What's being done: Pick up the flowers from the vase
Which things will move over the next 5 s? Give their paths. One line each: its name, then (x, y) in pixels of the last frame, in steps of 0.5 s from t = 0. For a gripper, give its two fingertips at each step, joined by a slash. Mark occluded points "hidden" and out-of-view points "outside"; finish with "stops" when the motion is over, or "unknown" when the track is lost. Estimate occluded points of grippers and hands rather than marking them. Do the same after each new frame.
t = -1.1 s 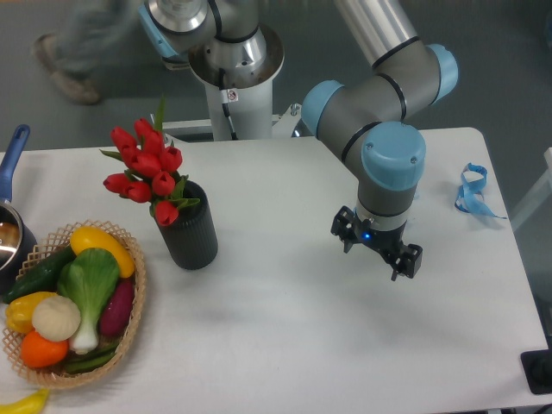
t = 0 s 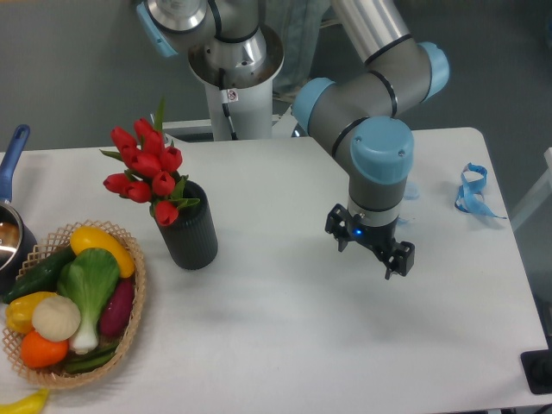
gripper: (387, 272)/(344, 247) (349, 271)/(307, 244) (314, 264)/(273, 234) (285, 263)/(247, 230) (288, 200)/(246, 175) (245, 183)/(205, 156) (225, 187)/(187, 156) (215, 189)/(180, 158) (194, 195)/(162, 160) (183, 201)/(153, 164) (167, 198)/(154, 181)

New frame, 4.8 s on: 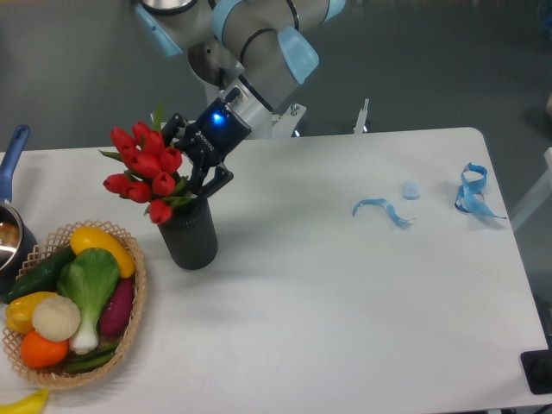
red tulip bouquet: (154, 177) (153, 183) (150, 174) (151, 159) (156, 140) (172, 120) (189, 102) (222, 95) (284, 127) (349, 173) (373, 209)
black cylindrical vase: (187, 226) (178, 217) stops
gripper: (174, 202)/(151, 173) (164, 194)/(158, 187) (158, 186)/(153, 180) (156, 174)/(150, 167) (160, 159)/(153, 152) (170, 141)/(162, 134) (187, 126)/(178, 118) (210, 108)/(200, 100) (266, 146)/(256, 138) (345, 189)/(335, 186) (374, 201)/(365, 199)

